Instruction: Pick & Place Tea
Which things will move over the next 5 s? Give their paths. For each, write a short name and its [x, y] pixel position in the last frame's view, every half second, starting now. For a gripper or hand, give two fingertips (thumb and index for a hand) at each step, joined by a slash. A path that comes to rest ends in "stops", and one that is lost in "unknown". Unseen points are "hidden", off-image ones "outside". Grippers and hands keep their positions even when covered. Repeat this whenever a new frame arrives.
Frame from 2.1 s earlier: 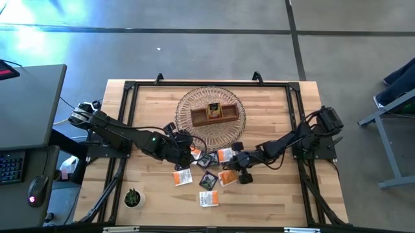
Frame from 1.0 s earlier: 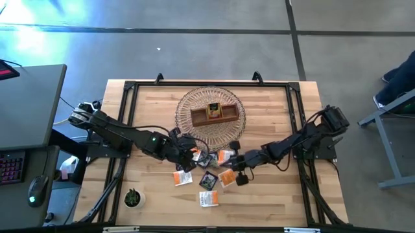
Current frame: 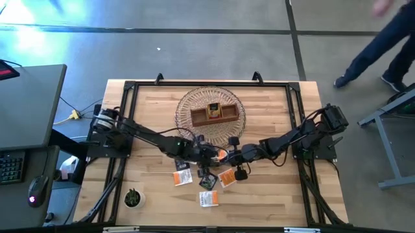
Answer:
yellow tea packet: [220, 162] [220, 162] [220, 162] [220, 162] [218, 165] [215, 173] [215, 175] [219, 176] [223, 170] stops
hand on the left: [382, 14]/[375, 17] [369, 17]/[361, 20] [353, 58]/[345, 61] [362, 118]/[354, 119] [386, 166]/[377, 166] outside outside outside outside outside outside
robot's left gripper: [212, 155]/[213, 161] [211, 155]/[212, 161] [215, 157]/[215, 163] [216, 157]/[216, 158] [216, 156]/[216, 156] [214, 158]/[214, 158] [211, 175]/[211, 175] [214, 176]/[214, 176] [219, 168]/[219, 168] [221, 168]/[221, 168] [224, 157]/[221, 162]
robot's right gripper: [220, 162]/[220, 162] [220, 161]/[220, 161] [220, 161]/[220, 161] [219, 159]/[219, 159] [218, 165]/[218, 159] [234, 160]/[233, 154] [226, 166]/[223, 162] [225, 171]/[221, 168] [228, 173]/[224, 171] [226, 172]/[225, 171] [225, 171]/[225, 171]

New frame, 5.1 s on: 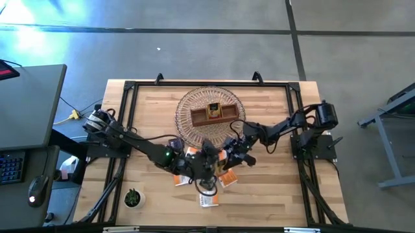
yellow tea packet: [221, 168] [213, 128] [214, 114] [215, 108] stops
robot's left gripper: [222, 149]/[220, 155] [194, 125]/[198, 133] [179, 111]/[185, 118] [183, 114]/[189, 120] [186, 115]/[192, 122] [176, 120]/[181, 128] [188, 140]/[191, 147] [192, 150]/[195, 157] [193, 153]/[194, 162] [197, 153]/[199, 161] [199, 148]/[203, 155]
robot's right gripper: [224, 169]/[223, 169] [214, 131]/[214, 130] [217, 109]/[217, 109] [217, 111]/[217, 109] [218, 108]/[219, 104] [231, 130]/[231, 125] [233, 146]/[233, 142] [228, 150]/[228, 146] [228, 151]/[228, 146] [229, 151]/[229, 147] [229, 147]/[230, 142]

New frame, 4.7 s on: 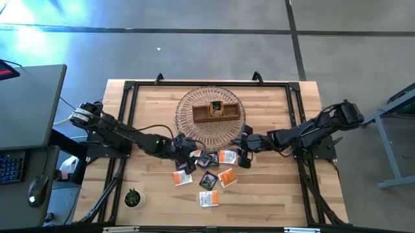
robot's left gripper: [198, 150]/[201, 157] [199, 152]/[204, 156] [195, 164]/[201, 164] [189, 168]/[196, 165] [186, 163]/[193, 159] [184, 159]/[190, 156] [183, 152]/[187, 150] [185, 156]/[188, 155] [184, 158]/[187, 157] [183, 155]/[186, 154] [182, 155]/[185, 154]
robot's right gripper: [229, 150]/[230, 145] [229, 147]/[230, 143] [228, 145]/[228, 141] [221, 126]/[222, 121] [222, 128]/[223, 123] [222, 129]/[223, 124] [222, 129]/[223, 124] [222, 129]/[223, 124] [211, 143]/[211, 142] [198, 151]/[198, 151] [194, 157]/[194, 157]

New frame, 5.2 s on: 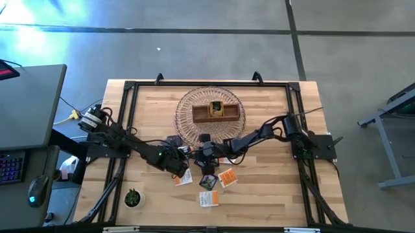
orange and white tea packet: [187, 152] [189, 147] [192, 142] [202, 113] hidden hidden hidden hidden [202, 108] stops
robot's left gripper: [182, 154]/[184, 154] [181, 152]/[181, 152] [184, 136]/[184, 136] [200, 105]/[200, 105] [201, 105]/[201, 105] [201, 103]/[202, 105] [200, 103]/[202, 110] [205, 110]/[208, 117] [198, 115]/[203, 122] [191, 115]/[196, 121] [187, 116]/[192, 123]
robot's right gripper: [195, 157]/[195, 157] [195, 158]/[195, 158] [212, 136]/[212, 136] [238, 131]/[238, 131] [239, 132]/[239, 132] [239, 133]/[239, 132] [238, 139]/[238, 139] [233, 154]/[233, 149] [228, 161]/[229, 156] [229, 163]/[230, 160] [227, 161]/[227, 161]

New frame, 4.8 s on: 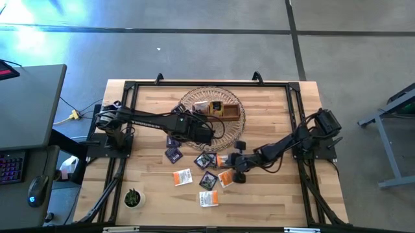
orange and white tea packet: [225, 161] hidden hidden hidden [201, 109] stops
robot's left gripper: [191, 115]/[196, 121] [183, 115]/[188, 122] [179, 111]/[184, 118] [177, 111]/[182, 118] [175, 111]/[181, 118] [171, 136]/[175, 143] [162, 148]/[166, 155] [179, 162]/[179, 169] [183, 162]/[183, 169] [193, 169]/[190, 176] [192, 168]/[189, 173]
robot's right gripper: [229, 164]/[229, 163] [218, 140]/[218, 140] [206, 110]/[206, 110] [204, 109]/[203, 108] [209, 108]/[207, 106] [217, 127]/[217, 124] [227, 146]/[226, 143] [232, 145]/[232, 142] stops

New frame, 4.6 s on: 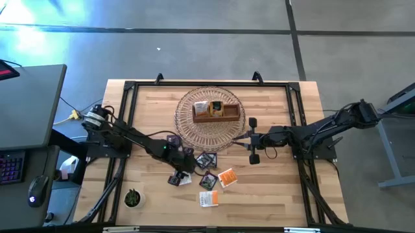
orange and white tea packet: [182, 177] [182, 177] [182, 177] [182, 175] [185, 173] [190, 162] hidden hidden hidden hidden hidden
robot's left gripper: [192, 169]/[189, 176] [188, 170]/[185, 175] [190, 168]/[186, 175] [191, 166]/[185, 174] [188, 165]/[187, 166] [193, 157]/[193, 157] [199, 128]/[199, 128] [199, 102]/[199, 102] [200, 101]/[200, 101] [201, 101]/[203, 104] [204, 111]/[208, 116]

